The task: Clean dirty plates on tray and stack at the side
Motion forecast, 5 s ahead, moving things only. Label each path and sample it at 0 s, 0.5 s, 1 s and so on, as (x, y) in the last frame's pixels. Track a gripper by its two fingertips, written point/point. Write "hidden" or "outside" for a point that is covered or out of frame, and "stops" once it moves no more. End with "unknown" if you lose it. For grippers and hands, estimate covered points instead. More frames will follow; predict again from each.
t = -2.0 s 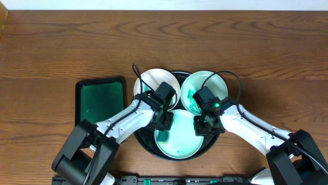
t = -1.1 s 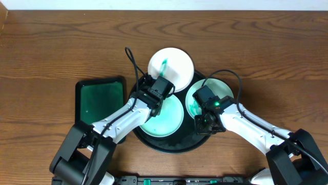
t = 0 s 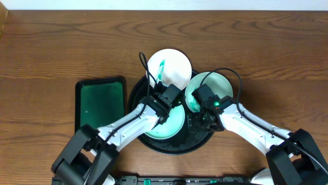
mint green plate: (162, 117) (161, 116) (159, 115) (158, 114) (156, 109) (156, 106) (161, 114) (166, 118) (172, 119) (176, 120) (175, 120)
mint green plate: (209, 95) (209, 93) (209, 92) (207, 91) (209, 96) (211, 102) stops
white plate with green smear: (169, 71) (168, 71) (168, 70) (167, 69) (173, 68) (181, 67) stops
green and yellow sponge: (163, 114) (143, 110) (128, 108) (126, 107) (126, 106) (126, 107) (127, 108) (133, 110) (143, 112) (154, 113) (163, 110)
robot's left gripper: (151, 106)/(153, 107) (141, 96)/(143, 97) (118, 96)/(120, 96) (118, 96)/(120, 96) (118, 96)/(120, 96) (118, 96)/(120, 96) (120, 98)/(121, 97) (126, 103)/(128, 103) (135, 109)/(137, 109) (155, 110)/(157, 110) (166, 105)/(167, 105)
robot's right gripper: (190, 127)/(210, 126) (186, 126)/(209, 125) (178, 113)/(194, 114) (173, 110)/(184, 112) (171, 109)/(180, 112) (174, 111)/(174, 111) (178, 116)/(178, 116) (191, 114)/(191, 114) (199, 115)/(199, 115) stops

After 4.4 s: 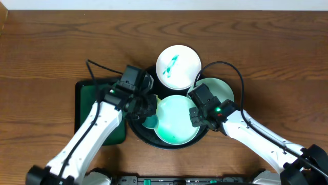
mint green plate: (176, 120) (175, 120) (174, 122) (173, 124) (173, 125) (173, 125) (173, 126) (173, 125) (174, 122) (175, 112) (183, 101)
green and yellow sponge: (151, 113) (163, 110) (163, 109) (162, 115) (160, 118) (161, 120) (163, 122) (161, 122) (135, 116) (116, 115) (113, 116)
robot's left gripper: (153, 108)/(154, 108) (164, 107)/(166, 107) (166, 105)/(167, 106) (164, 112)/(165, 112) (162, 116)/(164, 116) (164, 105)/(165, 106) (160, 116)/(162, 117) (165, 120)/(167, 120) (136, 98)/(137, 98) (115, 110)/(116, 109) (110, 111)/(112, 110)
robot's right gripper: (199, 114)/(199, 114) (198, 115)/(198, 115) (196, 116)/(196, 116) (196, 117)/(196, 117) (195, 118)/(195, 118) (196, 118)/(196, 118) (195, 119)/(195, 119) (195, 119)/(195, 119) (195, 119)/(195, 119) (197, 100)/(197, 100) (203, 87)/(203, 87)

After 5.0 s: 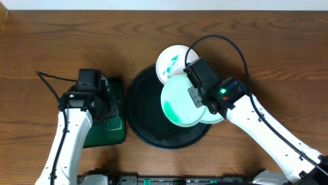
mint green plate: (183, 101) (180, 95) (175, 90) (171, 88) (168, 92) (169, 92) (202, 67) (259, 63) (270, 72) (269, 75) (269, 75)
robot's right gripper: (203, 87)/(203, 87) (186, 77)/(186, 77) (174, 74)/(174, 74) (174, 75)/(174, 75) (173, 75)/(173, 75) (174, 85)/(174, 85) (226, 62)/(226, 62) (307, 67)/(307, 67) (295, 79)/(295, 79) (287, 81)/(297, 88) (293, 61)/(311, 72)

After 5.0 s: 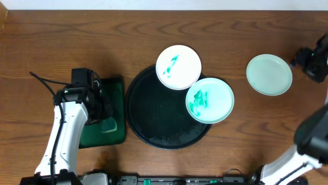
mint green plate: (210, 100) (210, 100) (210, 100) (209, 101) (203, 101) (195, 103) (176, 113) (170, 114) stops
white plate with green smear: (178, 67) (178, 67) (178, 67) (178, 67) (175, 66) (171, 67) (171, 67) (172, 66) stops
green and yellow sponge: (108, 118) (108, 118) (108, 119) (108, 119) (108, 119) (109, 118) (111, 117) (109, 115) (110, 118) (113, 111) (135, 104)
robot's left gripper: (105, 114)/(107, 113) (105, 114)/(107, 113) (105, 115)/(107, 114) (105, 115)/(107, 114) (105, 115)/(107, 114) (105, 115)/(107, 114) (109, 113)/(111, 112) (106, 113)/(108, 112) (107, 115)/(108, 115) (100, 105)/(102, 104) (134, 96)/(136, 95)
robot's right gripper: (293, 61)/(311, 72) (251, 66)/(268, 72) (224, 88)/(238, 91) (222, 100)/(230, 102) (226, 102)/(226, 102) (218, 106)/(218, 106) (196, 108)/(196, 108) (191, 111)/(191, 111) stops

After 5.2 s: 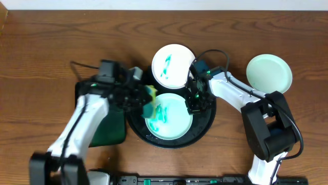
green and yellow sponge: (149, 102) (166, 118) (157, 113) (154, 112) (167, 119) (165, 118) (153, 113) (149, 126) (160, 127) (166, 113) (163, 100)
robot's left gripper: (150, 99)/(152, 99) (167, 116)/(168, 116) (154, 111)/(155, 111) (154, 110)/(156, 110) (171, 119)/(173, 119) (164, 115)/(165, 115) (150, 112)/(151, 112) (148, 125)/(149, 125) (165, 128)/(167, 128) (167, 108)/(168, 108) (164, 93)/(165, 94)

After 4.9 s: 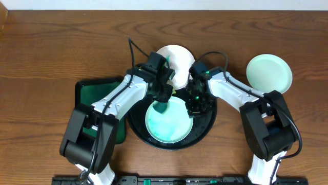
green and yellow sponge: (163, 100) (161, 100) (159, 102) (156, 104) (159, 111) (161, 118) (164, 124) (165, 128) (165, 123) (161, 119) (144, 116)
robot's left gripper: (165, 95)/(167, 95) (163, 96)/(164, 97) (159, 99)/(160, 100) (155, 101)/(156, 102) (153, 105)/(154, 106) (165, 115)/(166, 116) (165, 119)/(167, 120) (172, 124)/(174, 125) (177, 123)/(178, 124) (158, 114)/(160, 114) (147, 115)/(149, 115)

